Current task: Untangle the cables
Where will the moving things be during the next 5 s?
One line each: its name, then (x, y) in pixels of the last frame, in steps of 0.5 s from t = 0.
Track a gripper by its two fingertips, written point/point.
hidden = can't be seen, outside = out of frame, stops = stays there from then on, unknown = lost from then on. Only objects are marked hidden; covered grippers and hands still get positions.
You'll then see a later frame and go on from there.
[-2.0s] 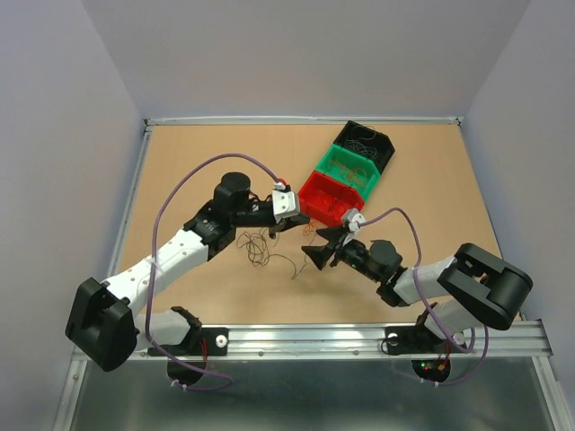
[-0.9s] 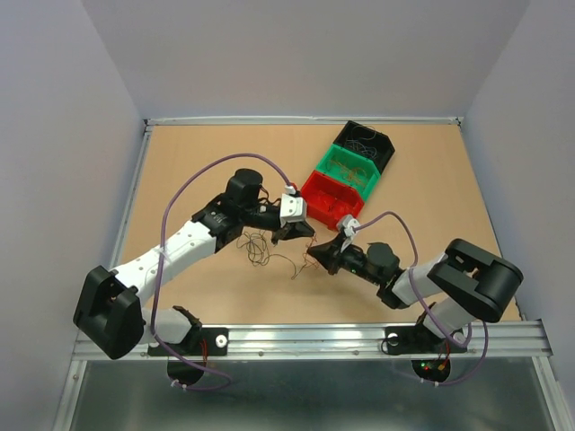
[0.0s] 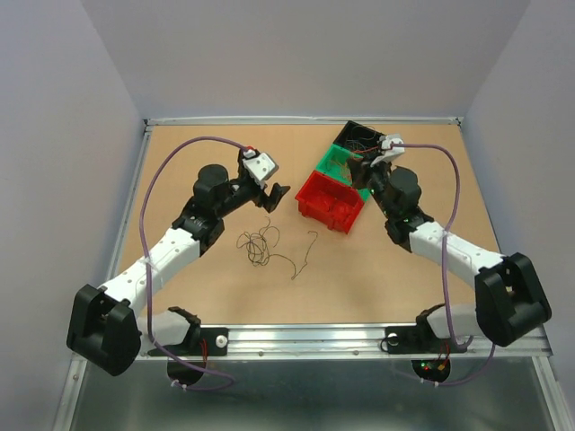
thin dark wavy cable: (280, 253) (280, 253) (280, 253) (280, 253) (280, 253) (280, 253) (280, 253) (290, 242) (299, 234) (302, 233) (297, 237)
thin dark looped cable: (257, 244) (257, 244) (257, 244) (257, 244) (257, 244) (257, 244) (256, 244) (259, 221) (270, 204) (278, 203) (270, 213)
robot's left gripper: (270, 164)/(290, 186) (272, 165)/(291, 188) (274, 166)/(292, 189) (275, 169)/(292, 193) (273, 168)/(291, 191) (239, 154)/(265, 171) (239, 153)/(264, 169) (236, 151)/(261, 167) (235, 160)/(255, 184) (254, 175)/(265, 207) (275, 187)/(280, 210)
robot's right gripper: (345, 159)/(345, 159) (340, 151)/(340, 151) (349, 166)/(351, 166) (346, 154)/(360, 154) (333, 173)/(351, 171) (282, 233)/(299, 217) (271, 238)/(280, 228) (268, 215)/(268, 215) (283, 179)/(283, 179) (284, 169)/(284, 169) (272, 177)/(272, 177)

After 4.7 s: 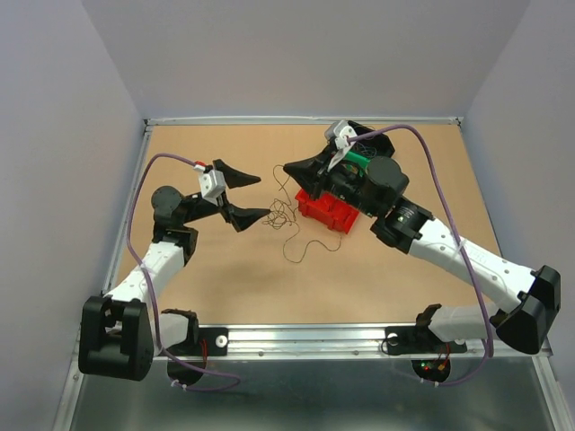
thin dark wavy cable: (303, 233) (295, 239) (293, 240) (291, 236) (295, 219) (388, 242) (366, 231) (350, 200) (335, 167) (333, 136) (335, 134)
thin dark looped cable: (279, 204) (265, 218) (268, 220) (267, 209) (234, 175) (155, 169) (199, 194) (182, 189) (201, 191) (189, 189) (198, 189)
robot's left gripper: (260, 179)/(270, 209) (280, 197)/(281, 202) (278, 198)/(278, 198) (274, 190)/(274, 190) (186, 142)/(186, 142) (151, 146)/(151, 146) (162, 149)/(162, 149) (173, 149)/(173, 149) (177, 148)/(177, 148) stops
robot's right gripper: (282, 167)/(282, 167) (269, 181)/(269, 181) (275, 219)/(292, 198) (273, 219)/(273, 219) (330, 214)/(330, 214) (384, 214)/(384, 214) (353, 229)/(353, 229) (343, 166)/(343, 166) (332, 136)/(332, 136) (344, 112)/(344, 112) (330, 108)/(330, 108)

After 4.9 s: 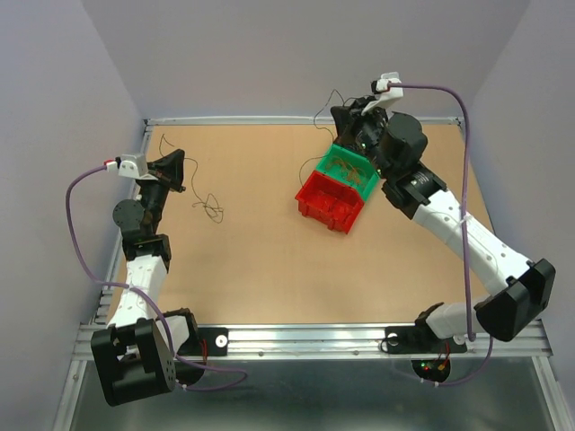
thin dark wavy cable: (327, 135) (364, 130) (381, 128) (378, 143) (334, 123) (331, 144) (332, 169) (341, 185) (347, 193) (346, 200) (340, 201)
robot's right gripper: (330, 107)/(330, 107) (351, 114)/(351, 114) (374, 109)/(374, 109) (372, 93)/(372, 93) (334, 107)/(334, 107) (332, 135)/(332, 135) (348, 150)/(348, 150) (360, 179)/(360, 179) (355, 196)/(355, 196) (356, 209)/(356, 209) (339, 209)/(339, 209)

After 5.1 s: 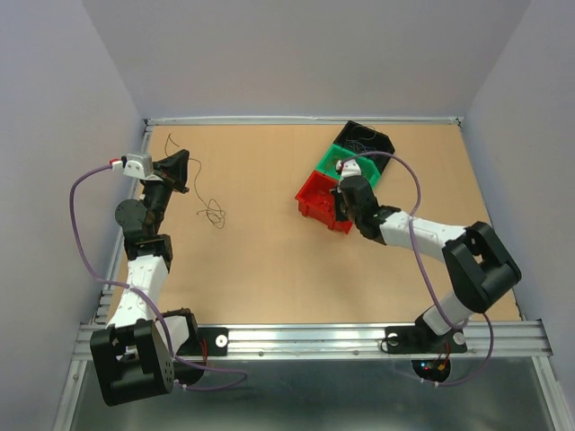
thin dark wavy cable: (339, 201) (334, 202) (334, 205) (334, 206) (334, 206) (334, 206) (334, 206) (334, 206) (331, 204) (327, 207) (327, 207)
thin dark looped cable: (200, 190) (204, 190) (227, 197) (232, 201) (234, 202) (234, 202) (234, 202) (234, 202) (234, 202) (235, 202) (240, 203)
robot's left gripper: (185, 150)/(185, 150) (190, 151)/(190, 151) (218, 158)/(218, 158) (228, 163)/(228, 163) (229, 164)/(229, 164) (230, 165)/(230, 165) (231, 165)/(231, 165) (231, 166)/(231, 166) (231, 164)/(231, 164) (232, 165)/(232, 165) (241, 168)/(241, 168)
robot's right gripper: (335, 205)/(335, 205) (325, 207)/(326, 207) (321, 194)/(334, 188) (317, 191)/(339, 182) (339, 203)/(362, 198) (358, 211)/(375, 210) (363, 212)/(369, 211) (360, 207)/(360, 207) (341, 191)/(341, 191) (331, 212)/(331, 212) (324, 196)/(346, 191)

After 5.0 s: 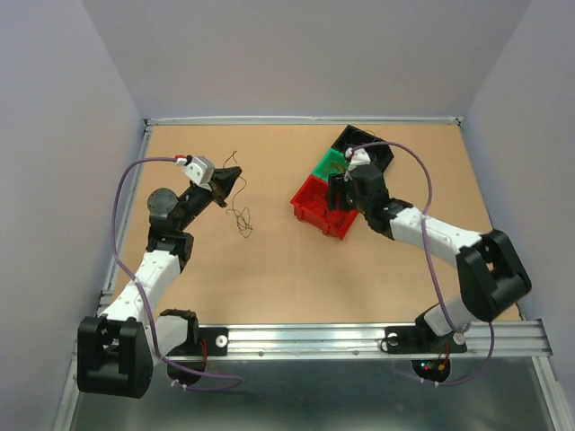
thin dark wavy cable: (327, 207) hidden (327, 207) (327, 207) (327, 207) (327, 207) (325, 209) (317, 212) stops
thin dark looped cable: (239, 203) (247, 209) (245, 207) (244, 202) (265, 206) (315, 205) (329, 206) (323, 206) (318, 207) (313, 207) (309, 208)
red bin: (324, 206) (324, 206) (324, 206) (324, 206) (324, 206) (324, 206) (324, 207) (315, 210) stops
robot's left gripper: (240, 168)/(240, 168) (246, 172)/(246, 172) (246, 175)/(246, 175) (247, 179)/(247, 179) (260, 187)/(260, 187) (312, 192)/(312, 192) (320, 203)/(320, 203) (310, 203)/(312, 210) (309, 189)/(313, 202) (297, 180)/(303, 196) (282, 178)/(290, 191)
robot's right gripper: (324, 196)/(344, 193) (286, 232)/(305, 217) (243, 235)/(263, 218) (248, 221)/(249, 220) (266, 224)/(266, 224) (314, 200)/(314, 200) (331, 211)/(331, 211) (323, 206)/(323, 206) (321, 203)/(321, 203) (310, 207)/(311, 207) (305, 190)/(322, 182)

